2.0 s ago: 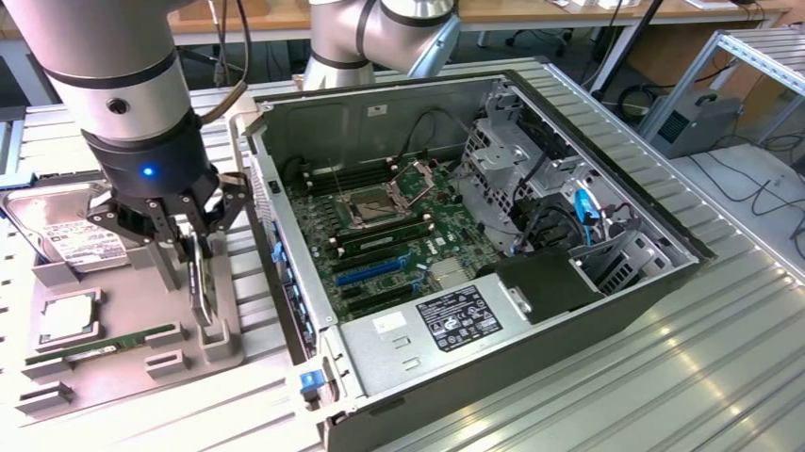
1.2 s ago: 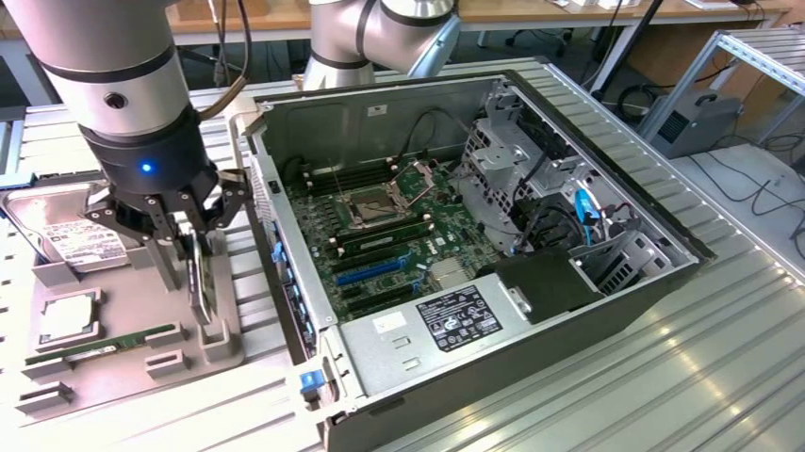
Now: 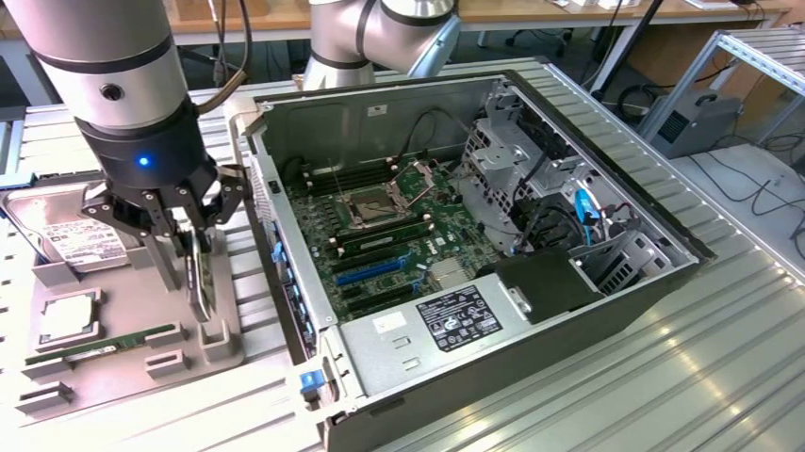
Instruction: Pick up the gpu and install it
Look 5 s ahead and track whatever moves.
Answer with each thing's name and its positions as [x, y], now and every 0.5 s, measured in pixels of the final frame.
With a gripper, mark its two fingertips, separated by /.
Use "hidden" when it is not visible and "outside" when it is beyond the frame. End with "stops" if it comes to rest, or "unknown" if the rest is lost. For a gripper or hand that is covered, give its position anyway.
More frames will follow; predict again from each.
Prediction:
gripper: [204, 246]/[186, 249] [203, 243]/[186, 247] [203, 242]/[185, 245] [202, 240]/[184, 243] [202, 239]/[184, 242] [201, 237]/[183, 240] [201, 235]/[182, 239] stops

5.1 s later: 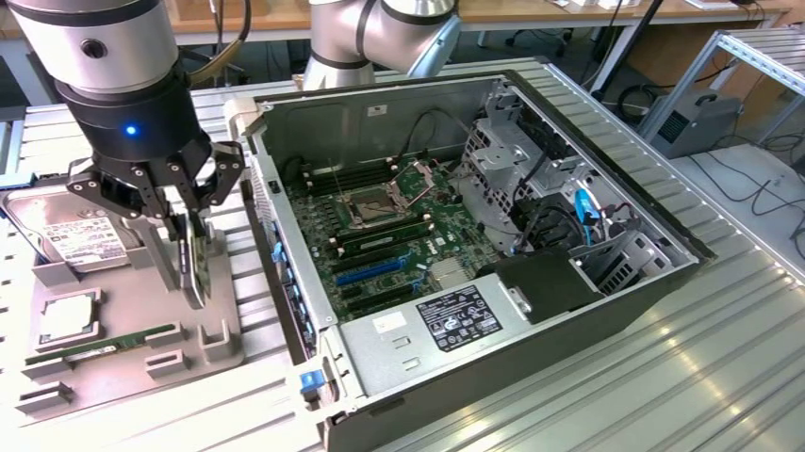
graphics card: [192, 256] [192, 254] [191, 253] [190, 251] [189, 250] [189, 248] [188, 246] [187, 245] stops
gripper: [198, 229]/[180, 233] [198, 228]/[179, 231] [197, 226]/[178, 229] [197, 224]/[178, 227] [196, 222]/[177, 225] [195, 220]/[176, 223] [195, 218]/[175, 221] [194, 216]/[175, 219] [193, 214]/[174, 217] stops

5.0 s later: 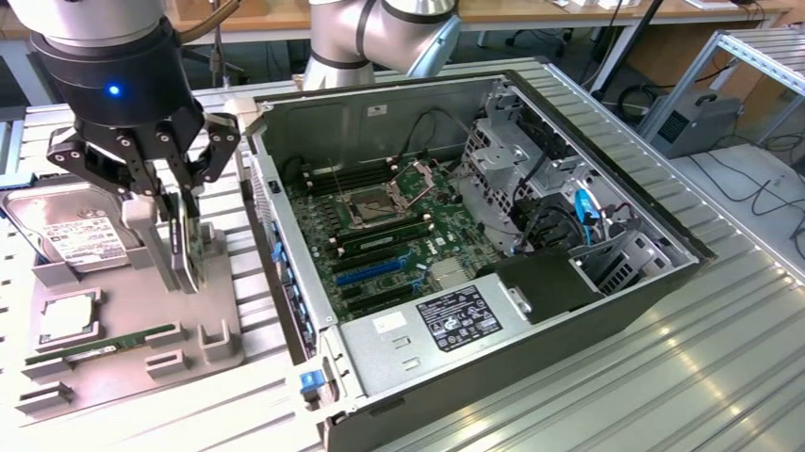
graphics card: [185, 240] [184, 238] [183, 236] [182, 234] [181, 233] [180, 231] [180, 229] stops
gripper: [192, 210]/[172, 213] [191, 208]/[171, 211] [190, 206]/[170, 209] [190, 204]/[170, 207] [189, 202]/[169, 205] [188, 200]/[168, 203] [188, 198]/[167, 201] stops

